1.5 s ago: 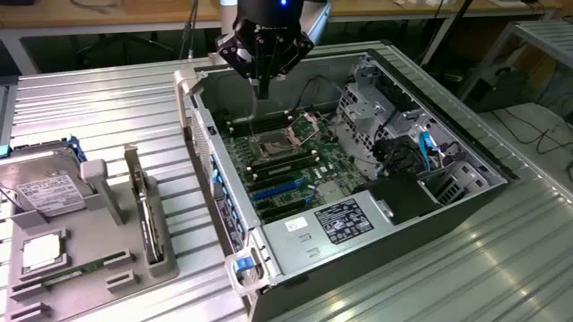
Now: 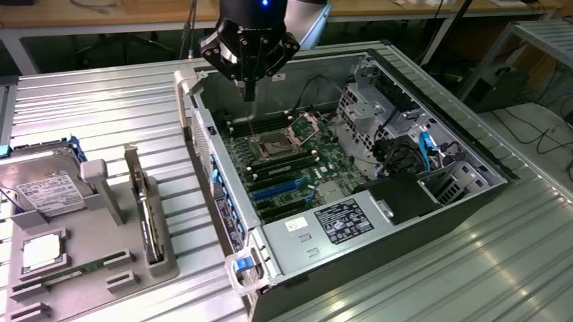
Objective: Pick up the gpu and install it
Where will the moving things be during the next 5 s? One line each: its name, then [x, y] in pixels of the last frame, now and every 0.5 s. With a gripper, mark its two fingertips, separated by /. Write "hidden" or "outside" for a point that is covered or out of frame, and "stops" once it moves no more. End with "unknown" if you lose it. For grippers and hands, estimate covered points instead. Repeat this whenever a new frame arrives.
gripper: [249, 97]/[249, 97] [246, 98]/[245, 98] [240, 99]/[240, 99] [235, 100]/[235, 100] [229, 101]/[228, 101] [225, 102]/[225, 102] [225, 103]/[224, 103] [225, 105]/[224, 105] [224, 109]/[223, 109] [221, 111]/[220, 111] [217, 114]/[217, 114]

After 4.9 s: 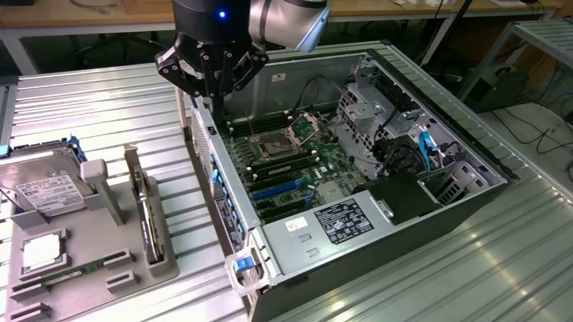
gripper: [218, 113]/[217, 113] [216, 117]/[216, 117] [216, 121]/[215, 121] [215, 124]/[215, 124] [214, 127]/[214, 127] [214, 131]/[213, 131] [210, 136]/[210, 136] [201, 139]/[201, 139] [192, 141]/[192, 141] [180, 144]/[179, 144] [168, 146]/[167, 146]

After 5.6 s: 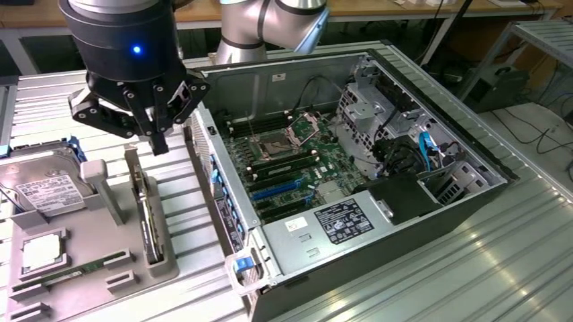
gripper: [160, 150]/[159, 150] [157, 152]/[157, 152] [155, 154]/[154, 154] [144, 156]/[144, 156] [134, 157]/[134, 157] [124, 157]/[123, 157] [120, 156]/[119, 156] [119, 156]/[119, 156] [119, 156]/[119, 156] [122, 155]/[115, 157] [133, 151]/[104, 160]

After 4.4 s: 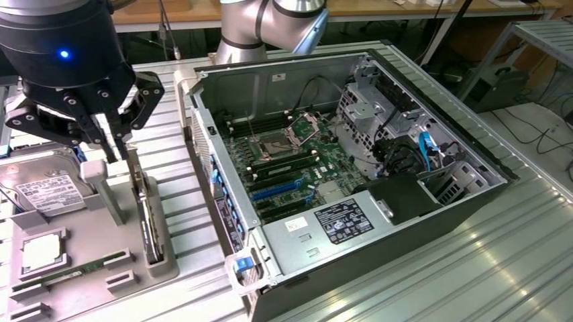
gripper: [122, 155]/[115, 157] [132, 152]/[105, 160] [138, 149]/[97, 161] [146, 145]/[87, 162] [146, 148]/[88, 165] [147, 153]/[91, 169] [149, 157]/[93, 174] [150, 162]/[95, 179] [151, 169]/[98, 185] [152, 173]/[100, 190] [153, 178]/[102, 194]

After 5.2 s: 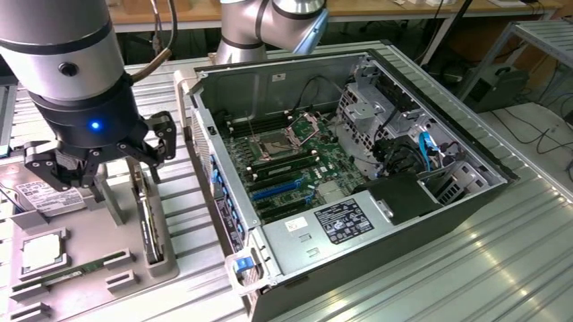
gripper: [154, 179]/[103, 196] [155, 183]/[106, 200] [155, 187]/[106, 203] [156, 189]/[108, 205] [157, 192]/[109, 208] [158, 196]/[111, 212] [159, 198]/[113, 214] stops

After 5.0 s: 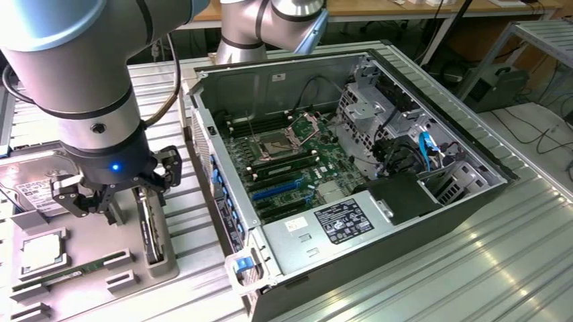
gripper: [160, 202]/[115, 218] [161, 203]/[116, 219] [161, 205]/[117, 221] [162, 206]/[118, 221] [163, 208]/[119, 223] [165, 210]/[121, 224] [166, 211]/[123, 226] [167, 213]/[124, 227] [166, 213]/[124, 227] [162, 215]/[131, 226] [157, 218]/[137, 224]

